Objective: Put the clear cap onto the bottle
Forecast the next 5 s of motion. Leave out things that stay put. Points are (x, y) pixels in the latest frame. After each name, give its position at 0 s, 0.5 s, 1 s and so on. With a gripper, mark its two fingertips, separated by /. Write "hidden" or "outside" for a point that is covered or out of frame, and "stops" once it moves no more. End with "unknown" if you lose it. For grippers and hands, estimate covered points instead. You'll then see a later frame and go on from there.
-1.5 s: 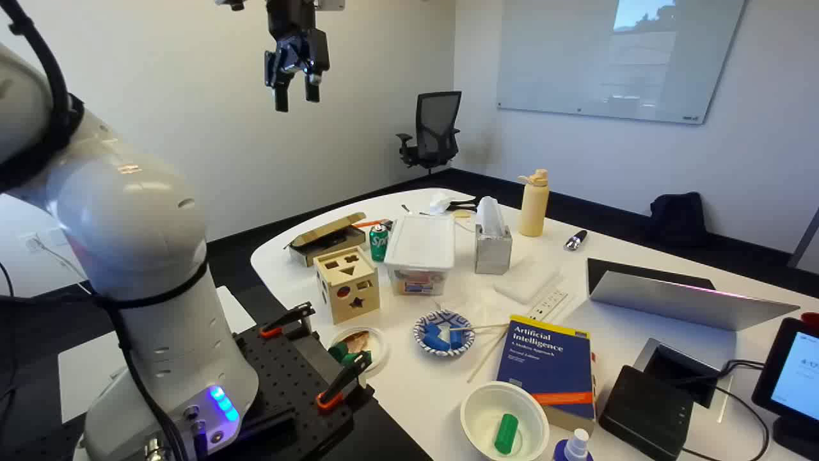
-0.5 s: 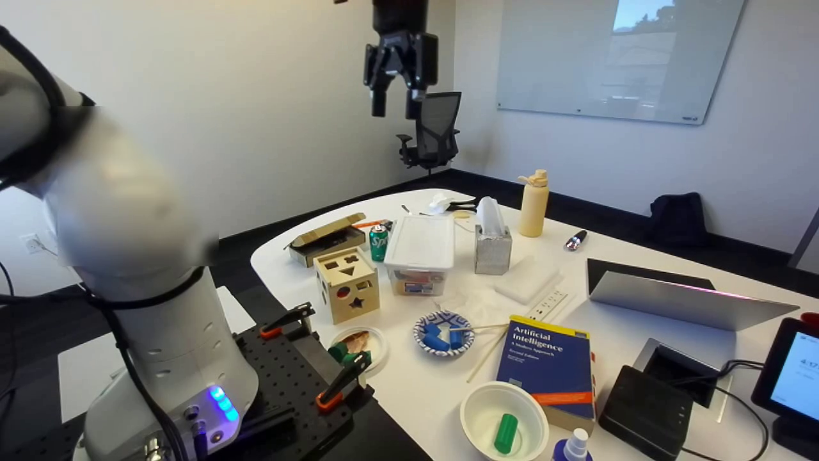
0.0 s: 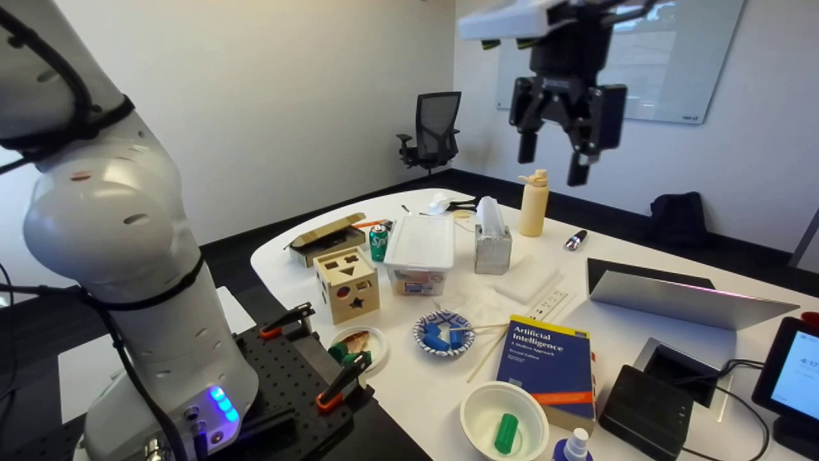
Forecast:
gripper: (578, 184)/(530, 163) (748, 311)/(672, 268) outside/(748, 390) outside/(695, 431) outside/(692, 435) outside outside outside outside outside outside

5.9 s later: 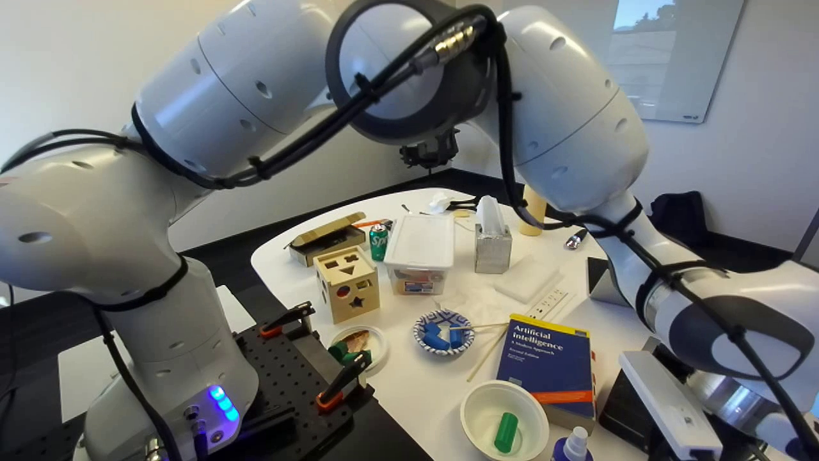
clear plastic cap: hidden hidden (571, 439) (558, 421) (563, 415) (575, 412) (581, 420) (582, 424) (582, 425) (582, 429) (583, 440)
gripper: outside outside (582, 452)/(576, 435) (572, 436)/(567, 419) (577, 432)/(572, 416) (590, 420)/(584, 404) (596, 433)/(590, 417) (596, 438)/(590, 422) (598, 438)/(592, 422) (594, 439)/(589, 423) (596, 454)/(590, 437)

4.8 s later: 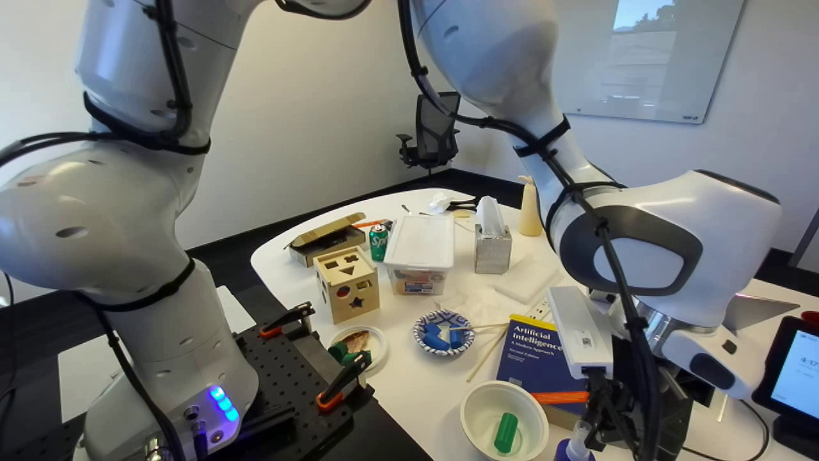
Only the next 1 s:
gripper: (595, 447)/(589, 431) outside/(593, 445) outside/(595, 445)

